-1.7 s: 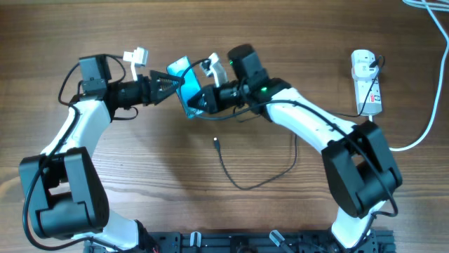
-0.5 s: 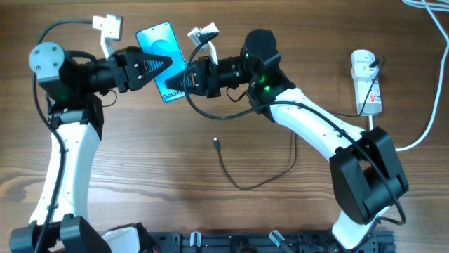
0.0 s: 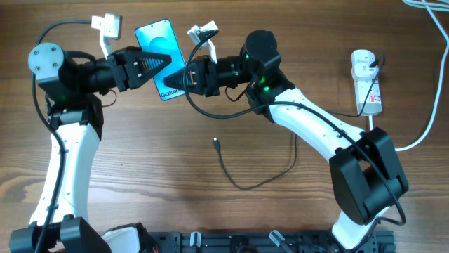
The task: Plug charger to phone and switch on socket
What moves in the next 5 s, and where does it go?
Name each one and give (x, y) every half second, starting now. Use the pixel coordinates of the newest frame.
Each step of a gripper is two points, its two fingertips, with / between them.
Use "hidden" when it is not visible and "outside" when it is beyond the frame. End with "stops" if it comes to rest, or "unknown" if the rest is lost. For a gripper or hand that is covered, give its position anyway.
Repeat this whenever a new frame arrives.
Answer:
blue-screen Galaxy phone: (162, 60) (162, 59) (164, 64) (172, 85) (181, 115) (195, 134) (210, 138) (221, 134) (225, 123) (225, 121) (230, 122)
robot's left gripper: (170, 56)/(169, 59) (169, 56)/(169, 56) (172, 62)/(172, 62) (177, 77)/(177, 77) (179, 112)/(180, 112) (197, 132)/(197, 132) (213, 140)/(213, 139) (224, 131)/(224, 131) (228, 120)/(228, 119) (228, 119)/(228, 119) (234, 117)/(234, 117)
robot's right gripper: (166, 82)/(166, 81) (165, 81)/(165, 81) (169, 83)/(169, 77) (217, 66)/(213, 61) (228, 76)/(242, 87) (256, 85)/(284, 93) (257, 73)/(285, 80) stops

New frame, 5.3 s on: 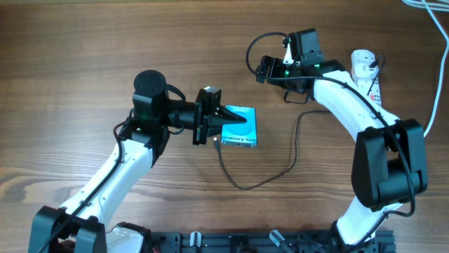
blue-screen Galaxy phone: (239, 126) (239, 125) (239, 123) (240, 122) (192, 111) (144, 99) (127, 105) stops
robot's left gripper: (244, 123)/(244, 122) (244, 123)/(244, 122) (244, 119)/(244, 119) (244, 119)/(244, 118) (216, 104)/(216, 104) (144, 89)/(144, 89) (128, 102)/(128, 102) stops
robot's right gripper: (257, 71)/(285, 79) (257, 71)/(285, 79) (257, 71)/(285, 79) (257, 71)/(285, 79) (266, 97)/(273, 99) (231, 150)/(241, 148) (215, 168)/(226, 164) (221, 172)/(228, 169) (226, 179)/(237, 175) (218, 176)/(232, 171) (210, 151)/(224, 146)

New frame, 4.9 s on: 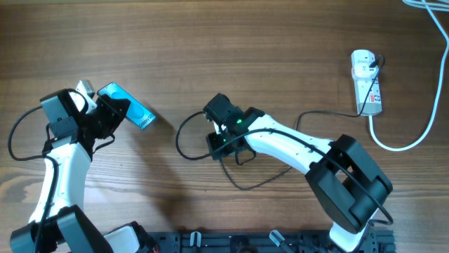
blue-screen Galaxy phone: (127, 105) (127, 105) (127, 105) (127, 105) (127, 105) (127, 105) (127, 105) (126, 105) (132, 92) (133, 77) (135, 76)
black charger cable: (295, 143) (295, 143) (296, 143) (295, 143) (295, 136) (294, 139) (293, 140) (293, 140) (276, 134) (262, 128) (265, 124)
robot's left gripper: (128, 103)/(128, 103) (128, 103)/(128, 103) (128, 103)/(128, 103) (128, 103)/(128, 103) (128, 103)/(128, 103) (128, 103)/(128, 103) (128, 103)/(128, 103) (127, 102)/(127, 102) (135, 87)/(135, 87) (136, 73)/(136, 73) (140, 72)/(140, 72)
robot's right gripper: (210, 151)/(224, 146) (216, 147)/(219, 147) (217, 150)/(222, 148) (214, 146)/(215, 146) (218, 134)/(218, 134) (213, 143)/(216, 141) (212, 144)/(215, 142) (211, 144)/(211, 144) (180, 145)/(180, 145) (162, 134)/(162, 134) (166, 121)/(166, 121)

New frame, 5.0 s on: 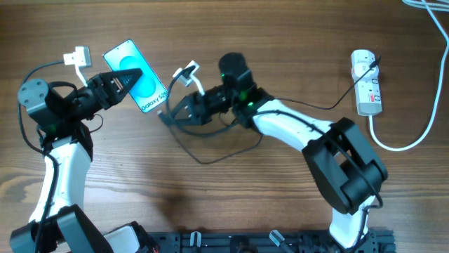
blue-screen Galaxy phone: (135, 76) (138, 79) (141, 78) (144, 78) (145, 78) (146, 77) (145, 76) (145, 74) stops
robot's left gripper: (140, 72)/(140, 72) (142, 74)/(142, 74) (150, 74)/(150, 74) (149, 74)/(149, 74) (149, 73)/(149, 73) (150, 73)/(150, 73) (149, 72)/(149, 72) (148, 71)/(148, 71) stops
robot's right gripper: (166, 121)/(166, 121) (170, 118)/(170, 118) (172, 120)/(171, 120) (170, 120)/(170, 120) (171, 119)/(171, 119) (173, 117)/(173, 117) (172, 115)/(172, 115) (171, 113)/(171, 113) stops

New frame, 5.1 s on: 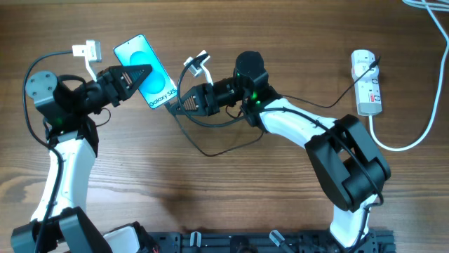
blue-screen Galaxy phone: (146, 72) (145, 69) (144, 68) (143, 66) (141, 64) (152, 76) (159, 85) (160, 85) (161, 83) (166, 85) (172, 87)
black charger cable: (265, 118) (265, 117) (264, 117) (263, 116) (262, 115) (265, 121) (267, 126) (267, 126) (267, 124) (271, 126) (275, 126)
robot's left gripper: (151, 68)/(151, 68) (149, 66)/(149, 66) (149, 65)/(149, 65) (148, 63)/(148, 63) (147, 62)/(147, 62) (162, 78)/(162, 78) (163, 81)/(163, 82) (165, 81)/(165, 81) (165, 79)/(166, 82) (167, 79)/(169, 86) (167, 79)/(170, 84)
robot's right gripper: (171, 109)/(171, 109) (170, 107)/(170, 107) (169, 105)/(169, 105) (168, 102)/(168, 102) (168, 98)/(168, 98) (166, 85)/(172, 81) (172, 106)/(171, 100) (172, 105)/(171, 101) (171, 102)/(171, 102) (177, 103)/(177, 103) (187, 105)/(187, 105)

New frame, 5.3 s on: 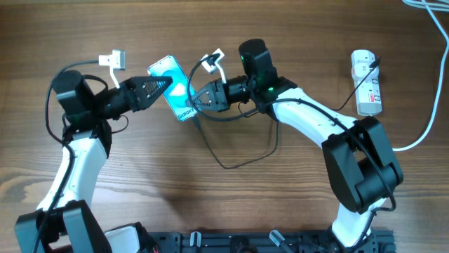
blue-screen Galaxy phone: (175, 88) (213, 81) (223, 99) (220, 101) (218, 103) stops
black charger cable: (278, 126) (285, 125) (289, 134) stops
robot's left gripper: (165, 79)/(170, 79) (148, 85)/(161, 74) (145, 85)/(159, 73) stops
robot's right gripper: (189, 102)/(189, 102) (217, 94)/(218, 94) (226, 112)/(226, 112) (217, 116)/(220, 116) (215, 115)/(223, 116) (214, 115)/(228, 116) (209, 110)/(234, 112) (211, 108)/(237, 110) (226, 109)/(253, 115) (266, 96)/(297, 105) (305, 118)/(340, 127)

